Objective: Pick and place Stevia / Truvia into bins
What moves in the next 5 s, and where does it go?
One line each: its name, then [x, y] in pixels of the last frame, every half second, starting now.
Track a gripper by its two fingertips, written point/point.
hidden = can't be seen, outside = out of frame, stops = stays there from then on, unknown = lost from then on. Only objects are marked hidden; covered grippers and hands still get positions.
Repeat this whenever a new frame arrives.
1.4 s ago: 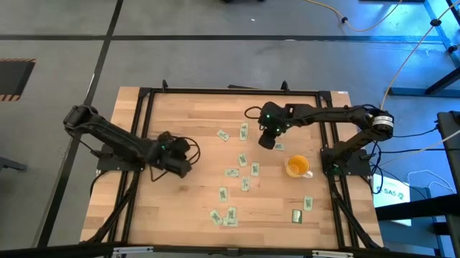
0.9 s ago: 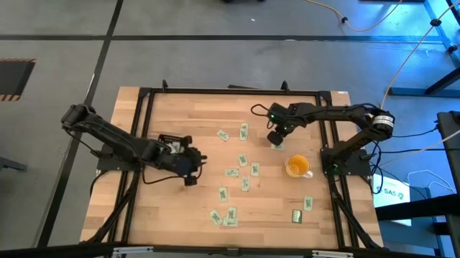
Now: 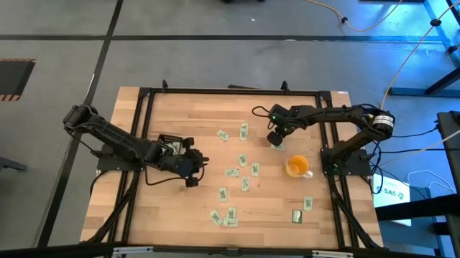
green sweetener packet: [277, 146] [277, 146] [277, 146] [277, 146] [277, 146] [277, 146] [277, 146] [277, 146] hidden [241, 166] [241, 167]
robot's left gripper: [207, 160]/[207, 164] [207, 160]/[207, 163] [207, 160]/[207, 163] [207, 160]/[207, 163] [207, 160]/[207, 163] [207, 160]/[207, 163] [207, 160]/[207, 163] [207, 160]/[207, 163] [211, 155]/[212, 161] [232, 163]/[231, 170] [238, 164]/[236, 171]
robot's right gripper: [278, 132]/[278, 132] [278, 134]/[280, 131] [280, 135]/[281, 133] [281, 137]/[282, 136] [281, 137]/[282, 135] [280, 139]/[282, 137] [280, 138]/[282, 136] [279, 135]/[279, 135] [246, 153]/[246, 153] [244, 171]/[244, 171] [244, 172]/[244, 172]

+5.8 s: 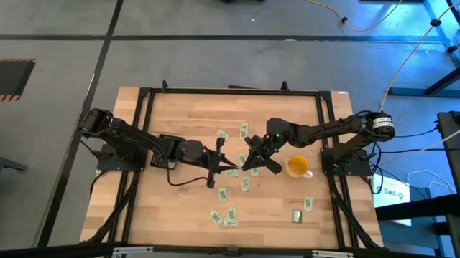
green sweetener packet: [239, 168] [227, 159] hidden hidden hidden hidden hidden hidden hidden hidden hidden
robot's left gripper: [238, 167]/[238, 168] [229, 160]/[229, 160] [194, 146]/[194, 146] [173, 140]/[173, 140] [170, 145]/[170, 145] [168, 147]/[170, 151] [185, 153]/[187, 157] [219, 174]/[218, 178] [223, 173]/[222, 176] [224, 167]/[224, 170] [224, 167]/[224, 170]
robot's right gripper: [243, 170]/[243, 169] [249, 160]/[248, 156] [254, 146]/[254, 143] [254, 146]/[254, 143] [254, 146]/[254, 143] [254, 146]/[254, 143] [265, 153]/[266, 149] [275, 142]/[277, 137] [280, 147]/[281, 143] [280, 149]/[282, 145] [281, 148]/[282, 147]

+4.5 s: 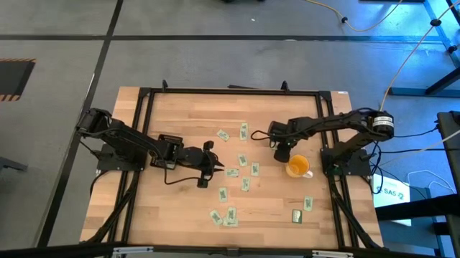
green sweetener packet: hidden hidden hidden [249, 167] [247, 180] [245, 178] [245, 179] [244, 179] [244, 180] [241, 174] hidden
robot's left gripper: [224, 167]/[224, 170] [224, 167]/[224, 170] [224, 164]/[224, 167] [228, 159]/[227, 166] [234, 163]/[232, 170] [246, 171]/[243, 178] [247, 174]/[243, 181] [246, 177]/[242, 183] [244, 180]/[244, 180] [239, 173]/[239, 173] [202, 144]/[202, 145]
robot's right gripper: [280, 149]/[282, 145] [281, 148]/[282, 147] [272, 147]/[272, 147] [249, 167]/[249, 166] [250, 181]/[250, 181] [248, 181]/[248, 180] [247, 179]/[247, 179] [247, 179]/[247, 179] [247, 179]/[247, 179] [251, 175]/[249, 171] [248, 165]/[247, 160]

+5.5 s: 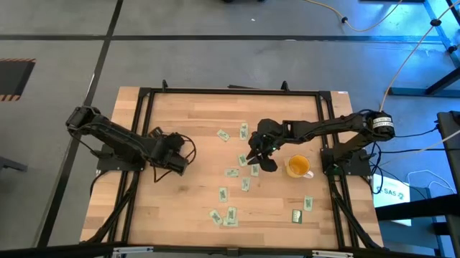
robot's left gripper: [173, 143]/[174, 144] [171, 145]/[172, 145] [169, 146]/[171, 148] [178, 141]/[180, 143] [180, 142]/[182, 145] [190, 146]/[191, 148] [204, 160]/[205, 164] [202, 163]/[201, 167] stops
robot's right gripper: [248, 164]/[246, 160] [247, 164]/[245, 159] [247, 164]/[246, 159] [247, 164]/[246, 160] [245, 153]/[245, 148] [245, 153]/[245, 148] [244, 153]/[244, 148] [243, 152]/[243, 147] [242, 150]/[242, 145] [243, 146]/[243, 141] [242, 139]/[243, 134]

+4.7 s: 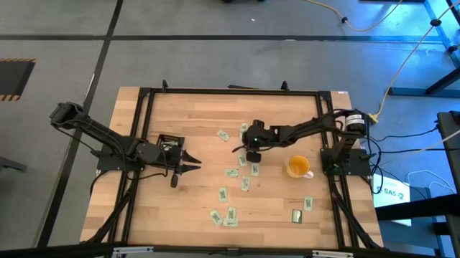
green sweetener packet: [244, 133] [244, 133] [242, 133] [241, 133] [222, 161] [213, 173] [206, 181] [203, 179] [203, 179] hidden hidden
robot's left gripper: [202, 163]/[201, 167] [201, 163]/[201, 167] [201, 164]/[201, 167] [201, 164]/[201, 167] [201, 163]/[201, 167] [200, 165]/[199, 170] [203, 170]/[201, 177] [203, 175]/[201, 182] [202, 178]/[201, 179] [202, 177]/[202, 177] [197, 146]/[197, 146]
robot's right gripper: [244, 144]/[244, 139] [242, 140]/[243, 135] [243, 141]/[243, 138] [240, 139]/[240, 139] [223, 163]/[222, 163] [218, 186]/[218, 186] [211, 184]/[211, 183] [209, 181]/[208, 180] [208, 180]/[208, 180] [208, 174]/[206, 171] [217, 153]/[216, 148]

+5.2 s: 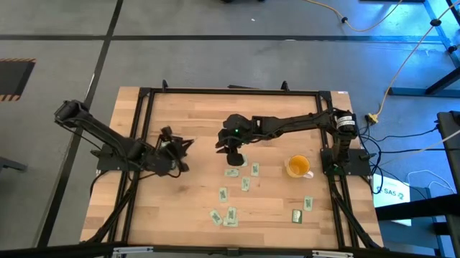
robot's left gripper: [194, 140]/[194, 140] [180, 146]/[180, 146] [161, 146]/[161, 146] [160, 148]/[162, 150] [179, 148]/[181, 152] [194, 157]/[195, 160] stops
robot's right gripper: [217, 153]/[216, 148] [218, 153]/[217, 149] [217, 153]/[217, 149] [217, 153]/[217, 149] [230, 144]/[230, 140] [235, 134]/[236, 130] [241, 132]/[241, 129] [242, 134]/[242, 133] [243, 135]/[243, 133] [243, 134]/[243, 134] [238, 140]/[238, 140]

